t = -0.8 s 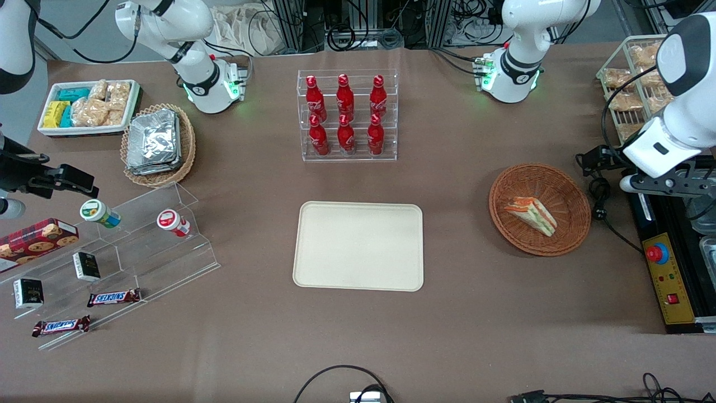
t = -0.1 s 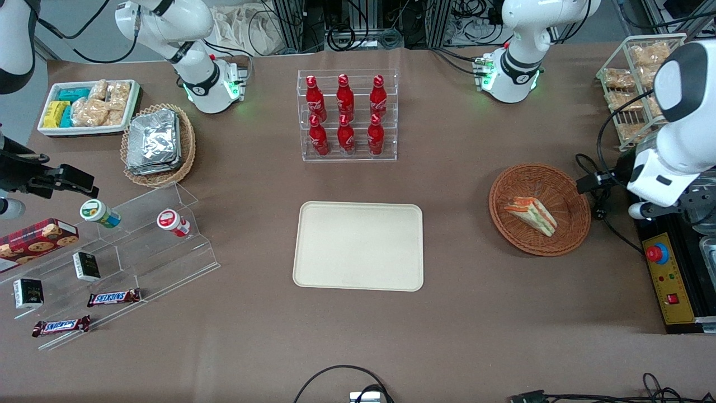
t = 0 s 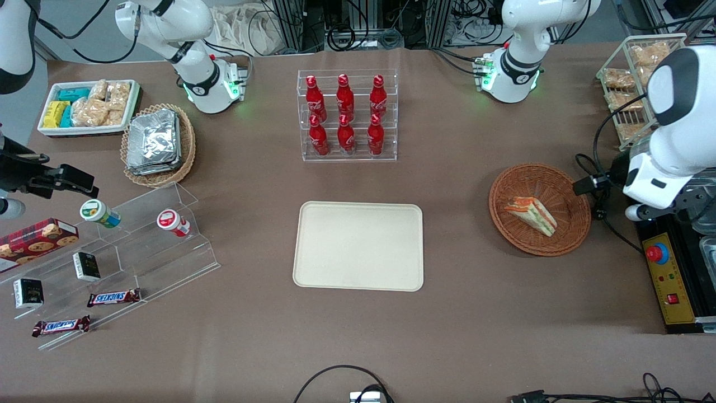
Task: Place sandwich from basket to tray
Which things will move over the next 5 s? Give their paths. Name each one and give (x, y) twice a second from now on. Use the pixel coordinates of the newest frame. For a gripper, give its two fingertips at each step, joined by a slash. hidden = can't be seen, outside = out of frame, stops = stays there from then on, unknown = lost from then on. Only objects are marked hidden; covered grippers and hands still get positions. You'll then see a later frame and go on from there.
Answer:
triangular sandwich: (533, 214) (533, 214) (533, 214) (533, 214) (533, 214) (533, 214) (538, 215) (556, 221) (523, 227) (462, 234) hidden
gripper: (577, 192)/(613, 180) (550, 207)/(574, 186) (533, 208)/(553, 185) (527, 214)/(544, 191) (520, 213)/(537, 190) (519, 216)/(534, 193) (524, 215)/(530, 204) (544, 220)/(549, 211) (543, 210)/(549, 205) (466, 221)/(472, 220) (416, 231)/(421, 231)

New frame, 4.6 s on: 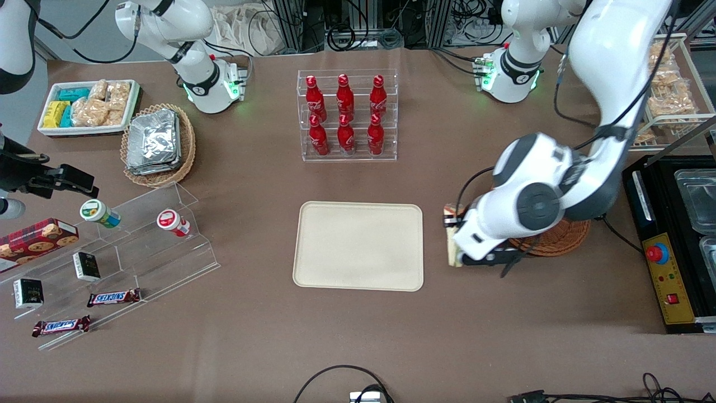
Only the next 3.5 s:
triangular sandwich: (453, 235) hidden hidden hidden hidden (406, 246) stops
gripper: (458, 223)/(464, 223) (414, 231)/(419, 232) (405, 232)/(412, 233) (401, 241)/(430, 241) (421, 232)/(449, 230) (454, 214)/(484, 207) (497, 217)/(529, 206) (533, 219)/(567, 205)

